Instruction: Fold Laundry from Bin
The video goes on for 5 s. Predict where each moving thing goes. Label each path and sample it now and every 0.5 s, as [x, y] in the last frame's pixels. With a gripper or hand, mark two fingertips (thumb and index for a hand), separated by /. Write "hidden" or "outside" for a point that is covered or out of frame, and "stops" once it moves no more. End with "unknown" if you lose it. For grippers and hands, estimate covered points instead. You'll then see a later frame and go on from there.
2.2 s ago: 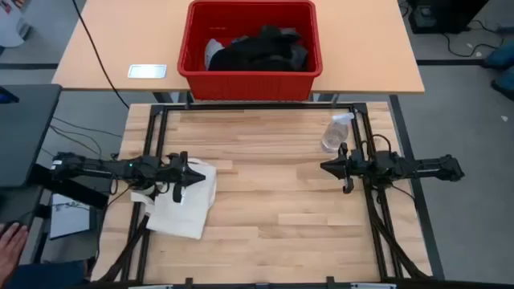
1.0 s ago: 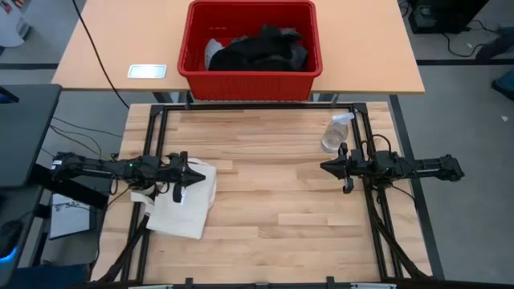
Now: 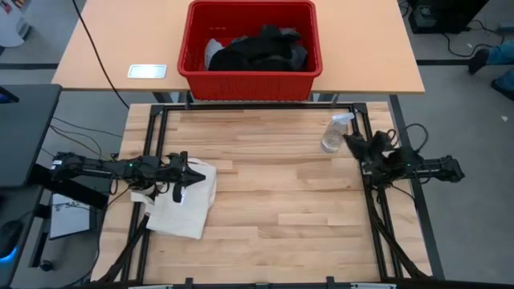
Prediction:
hand on the right: outside outside outside outside outside [309, 269]/[322, 263] [312, 238]/[327, 233] [326, 238]/[342, 234] [327, 242]/[344, 238] [329, 250]/[346, 246] [329, 264]/[346, 259]
robot's left gripper: [206, 178]/[206, 180] [206, 172]/[205, 173] [207, 149]/[207, 150] [220, 119]/[223, 121] [213, 84]/[218, 90] [206, 75]/[212, 80] [206, 67]/[213, 71] [196, 64]/[203, 65] [197, 66]/[204, 68] [198, 66]/[205, 69] [206, 64]/[212, 68]
robot's right gripper: [345, 135]/[344, 133] [359, 125]/[357, 124] [339, 129]/[338, 128] [317, 105]/[319, 104] [291, 66]/[299, 64] [283, 44]/[292, 44] [287, 35]/[297, 33] [300, 44]/[310, 43] [300, 46]/[310, 46] [302, 54]/[311, 53] [298, 63]/[307, 61]

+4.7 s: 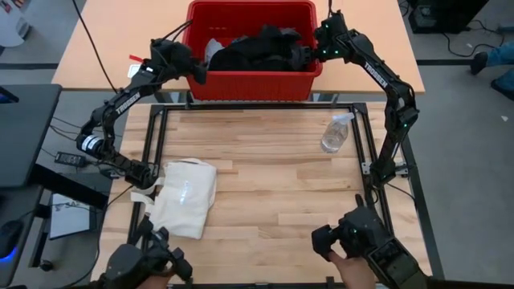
red plastic bin: [251, 48] [251, 49] [251, 55] [258, 63] stops
black shirt: [250, 56] [250, 57] [251, 69] [254, 76] [254, 75] [254, 74] [255, 70] [260, 61] [266, 57] [263, 71] [260, 84]
light gray garment: [219, 56] [219, 56] [219, 62] [223, 69] [224, 71] stops
dark gray garment: [275, 51] [275, 51] [275, 56] [278, 64] stops
hand on the right: [330, 254]/[347, 249] [328, 271]/[345, 267] outside [313, 280]/[328, 275] [305, 253]/[314, 240] [303, 245]/[311, 228] [308, 263]/[318, 247] [308, 268]/[319, 258] outside outside outside
robot's left gripper: [203, 59]/[209, 63] [207, 70]/[213, 73] [209, 92]/[214, 95] [211, 94]/[216, 98] [210, 83]/[215, 87] [209, 86]/[215, 90] [208, 85]/[213, 90] [205, 82]/[210, 87] [200, 79]/[205, 84] [206, 62]/[211, 69] [230, 79]/[234, 87]
robot's right gripper: [301, 57]/[311, 56] [300, 71]/[310, 69] [299, 90]/[309, 86] [285, 73]/[294, 69] [263, 71]/[268, 62] [267, 70]/[271, 63] [269, 55]/[269, 55] [269, 21]/[269, 21] [274, 24]/[274, 24] [266, 50]/[266, 50] [259, 68]/[259, 68]

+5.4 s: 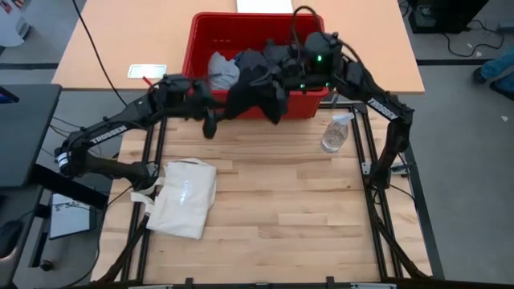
red plastic bin: [255, 64] [255, 64] [255, 64] [255, 64] [255, 64] [255, 64] [257, 60] [260, 52] stops
black shirt: [257, 95] [265, 122] [272, 149] [282, 183] [287, 202] [286, 203] [286, 203] [286, 203] [286, 203] [292, 212] [298, 218]
light gray garment: [225, 73] [225, 73] [225, 73] [225, 73] [225, 73] [225, 73] [225, 69] [226, 63] stops
dark gray garment: [277, 67] [277, 67] [277, 67] [277, 67] [277, 67] [277, 67] [277, 61] [277, 52] stops
robot's left gripper: [230, 108]/[232, 117] [221, 138]/[223, 147] [217, 158]/[218, 167] [223, 158]/[225, 166] [228, 153]/[232, 161] [226, 128]/[230, 134] [223, 104]/[227, 108] [230, 124]/[233, 128] [236, 164]/[241, 168] [232, 179]/[238, 184] [230, 177]/[235, 183]
robot's right gripper: [245, 88]/[245, 88] [241, 132]/[241, 131] [265, 205]/[265, 205] [297, 243]/[298, 242] [287, 221]/[290, 213] [277, 147]/[283, 141] [286, 96]/[293, 93] [275, 113]/[279, 107] [271, 154]/[273, 147] [292, 181]/[292, 174] [300, 183]/[302, 175]

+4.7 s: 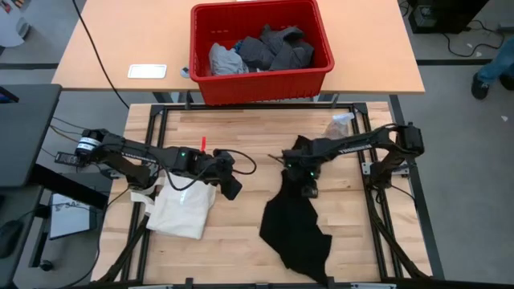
black shirt: [296, 218] [298, 218] [298, 218] [298, 218] [298, 218] [298, 217] [300, 217] [301, 216] [298, 212] [281, 198] [263, 184]
clear spray bottle: [336, 134] [336, 132] [341, 122] [345, 113] stops
robot's left gripper: [231, 177]/[236, 183] [229, 177]/[234, 184] [229, 173]/[234, 180] [229, 176]/[234, 182] [247, 190]/[251, 196] [260, 210]/[264, 217] [264, 208]/[269, 214] [270, 211]/[274, 216] [268, 211]/[268, 211] [229, 167]/[229, 167] [228, 148]/[228, 149]
robot's right gripper: [306, 192]/[306, 185] [313, 175]/[316, 168] [324, 158]/[328, 152] [323, 153]/[328, 148] [289, 160]/[291, 153] [283, 175]/[282, 168] [297, 182]/[297, 179] [292, 173]/[294, 169] [293, 173]/[294, 171] [292, 172]/[292, 172] [292, 159]/[294, 155]

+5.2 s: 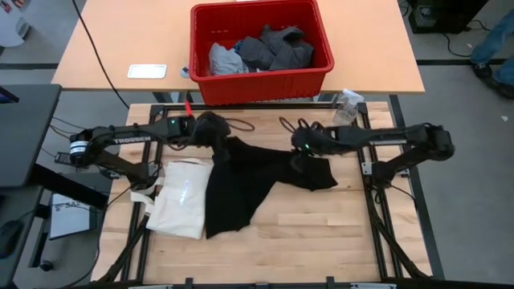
black shirt: [256, 178] [255, 177] [255, 175] [259, 169] [263, 162] [249, 162] [243, 161] [241, 160] [256, 164] [270, 182] [265, 214]
robot's left gripper: [227, 139]/[227, 139] [227, 137]/[227, 137] [226, 136]/[226, 136] [231, 137]/[231, 137] [237, 134]/[237, 134] [233, 130]/[233, 130] [232, 127]/[232, 127] [225, 118]/[225, 119] [217, 130]/[217, 130] [216, 166]/[216, 166] [211, 185]/[211, 185]
robot's right gripper: [291, 150]/[296, 141] [274, 163]/[276, 154] [277, 159]/[277, 159] [299, 165]/[299, 165] [301, 151]/[303, 148] [283, 163]/[286, 151] [255, 169]/[258, 158] [251, 154]/[251, 154] [291, 144]/[291, 144] [321, 169]/[321, 169] [317, 200]/[317, 200]

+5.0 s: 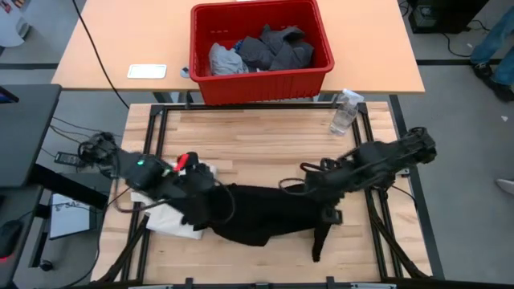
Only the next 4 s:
black shirt: [265, 214] [270, 200] [275, 186] [279, 172] stops
robot's left gripper: [211, 185]/[211, 185] [221, 133]/[221, 133] [225, 112]/[227, 115] [222, 116]/[226, 123] [234, 154]/[235, 162] [230, 176]/[231, 184] [235, 200]/[235, 209] [237, 198]/[237, 207] [231, 189]/[231, 190]
robot's right gripper: [317, 200]/[317, 200] [310, 147]/[310, 147] [316, 123]/[317, 120] [311, 129]/[314, 123] [307, 146]/[310, 140] [302, 172]/[306, 166] [304, 209]/[306, 200] [308, 208]/[311, 200] [307, 199]/[308, 197]

